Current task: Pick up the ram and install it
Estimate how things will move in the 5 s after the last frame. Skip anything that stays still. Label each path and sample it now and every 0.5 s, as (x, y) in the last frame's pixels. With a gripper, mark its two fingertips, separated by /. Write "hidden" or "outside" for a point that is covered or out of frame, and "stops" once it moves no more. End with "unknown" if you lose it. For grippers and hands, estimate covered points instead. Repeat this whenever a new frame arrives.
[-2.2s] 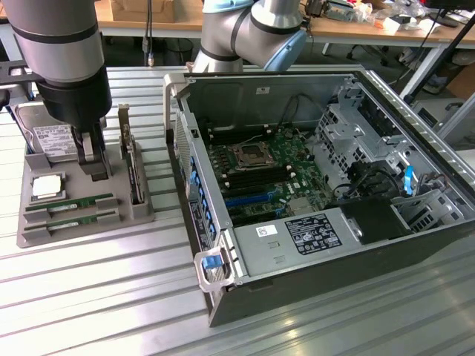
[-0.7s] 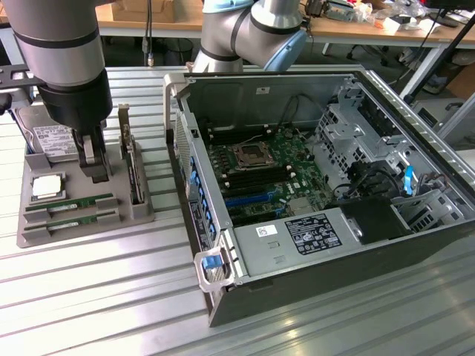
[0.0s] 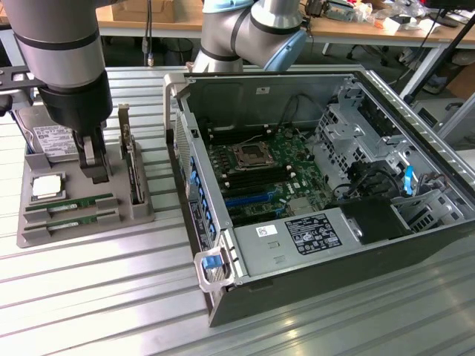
gripper: (99, 168)/(101, 180) (99, 168)/(101, 181) (99, 168)/(101, 181) (100, 169)/(101, 181) (100, 170)/(102, 182) (100, 170)/(102, 182) (100, 170)/(102, 183) (100, 171)/(102, 184) (100, 173)/(102, 185) (98, 175)/(100, 188) (95, 177)/(97, 190)

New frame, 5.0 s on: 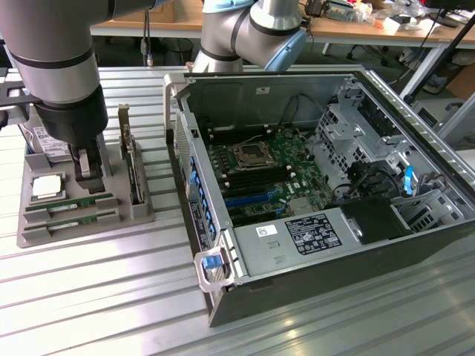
gripper: (95, 177)/(97, 190) (89, 179)/(90, 191) (86, 179)/(87, 192) (86, 180)/(88, 193) (86, 181)/(88, 194) (87, 182)/(88, 195) (87, 183)/(88, 196) stops

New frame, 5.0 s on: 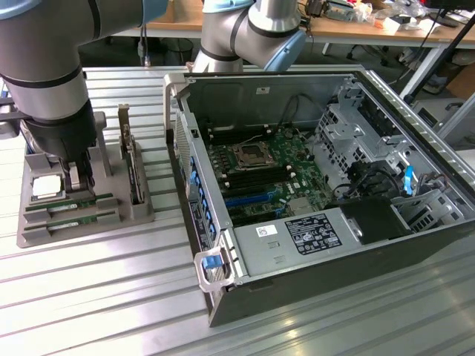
gripper: (87, 187)/(89, 199) (87, 188)/(89, 200) (87, 189)/(89, 201) (85, 191)/(87, 204) (85, 195)/(86, 208) (85, 198)/(86, 211) (83, 202)/(85, 215) (81, 203)/(83, 217) (82, 205)/(83, 218) (82, 207)/(83, 220) (80, 209)/(82, 222)

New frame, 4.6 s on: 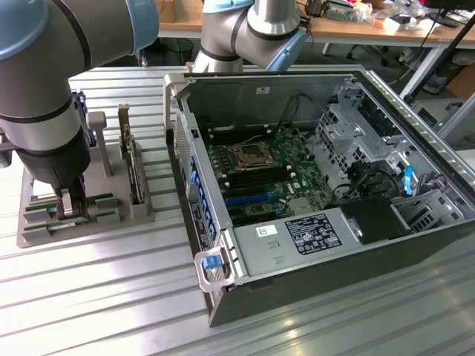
gripper: (82, 207)/(83, 221) (79, 209)/(81, 223) (77, 212)/(78, 225) (77, 213)/(78, 226) (77, 213)/(78, 226) (77, 213)/(78, 226) (78, 217)/(78, 223) stops

